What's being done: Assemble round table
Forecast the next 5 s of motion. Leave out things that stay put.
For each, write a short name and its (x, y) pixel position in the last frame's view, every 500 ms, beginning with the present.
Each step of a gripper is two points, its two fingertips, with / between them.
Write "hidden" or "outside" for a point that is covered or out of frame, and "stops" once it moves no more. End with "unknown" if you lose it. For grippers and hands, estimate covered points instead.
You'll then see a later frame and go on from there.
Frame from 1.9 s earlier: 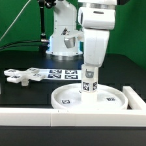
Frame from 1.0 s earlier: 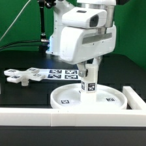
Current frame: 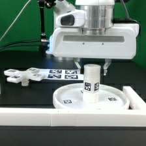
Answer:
gripper: (84, 74)/(100, 74) (85, 73)/(99, 75) (88, 72)/(99, 76) (85, 72)/(106, 76) (83, 73)/(108, 75) (84, 76)/(109, 73) (86, 78)/(106, 72) (89, 80)/(102, 72) (96, 81)/(98, 72) (101, 82)/(94, 73) (101, 82)/(90, 73)

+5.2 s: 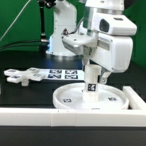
gripper: (101, 82)/(87, 73) (97, 80)/(88, 75) (94, 80)/(88, 75) (88, 80)/(91, 75) (86, 79)/(94, 75) (86, 78)/(100, 76) (85, 77)/(100, 77) (86, 76)/(100, 79) (88, 75)/(100, 79) (91, 76)/(97, 80) (93, 75)/(95, 80)

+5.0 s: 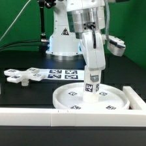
gripper: (93, 75)/(95, 80) (94, 70)/(104, 77) (91, 59)/(102, 63) (89, 58)/(103, 61) (82, 62)/(104, 61) (76, 64)/(100, 62) (48, 66)/(70, 62) (40, 66)/(61, 62) (12, 63)/(34, 62) (12, 67)/(35, 66) (13, 71)/(35, 70)

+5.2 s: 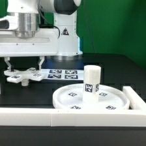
white cross-shaped table base: (25, 76) (25, 76) (25, 76) (25, 76) (25, 76) (30, 73) (63, 55) (77, 55) (92, 55) (97, 53) (95, 55)
gripper: (13, 71)/(35, 70) (13, 72)/(34, 71) (13, 74)/(34, 73) (12, 75)/(34, 74) (14, 76)/(32, 75) (20, 74)/(34, 73) (53, 52)/(69, 51) (79, 44)/(97, 43) (86, 54)/(104, 54) (87, 53)/(105, 53) (86, 54)/(104, 54)

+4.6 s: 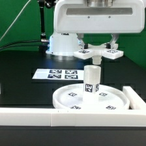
white cross-shaped table base: (97, 52) (94, 56) (91, 62) (91, 63) (91, 64) (91, 63) (92, 63) stops
gripper: (88, 51)/(106, 51) (85, 55)/(103, 55) (81, 59)/(99, 59) (82, 63)/(99, 62) (82, 62)/(100, 62) (82, 62)/(99, 63) (86, 61)/(100, 64) (89, 61)/(97, 65) (94, 61)/(93, 65) (96, 61)/(91, 67) (99, 50)/(95, 55)

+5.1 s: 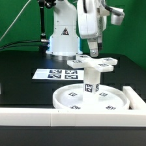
white round tabletop: (91, 100) (91, 100) (91, 100) (91, 100) (91, 100) (91, 100) (91, 100) (91, 100) (91, 100) (90, 100) (88, 100)
white cross-shaped table base: (92, 64) (92, 64) (92, 64) (92, 64) (92, 64) (92, 64) (92, 64) (92, 64) (92, 64) (91, 64) (89, 64)
gripper: (99, 50)/(96, 55) (95, 52)/(104, 57) (90, 53)/(108, 55) (87, 53)/(113, 53) (85, 54)/(112, 51) (86, 55)/(107, 50) (86, 55)/(102, 50) (90, 60)/(97, 54) (89, 65)/(96, 58) (88, 67)/(94, 61) (88, 66)/(93, 61)

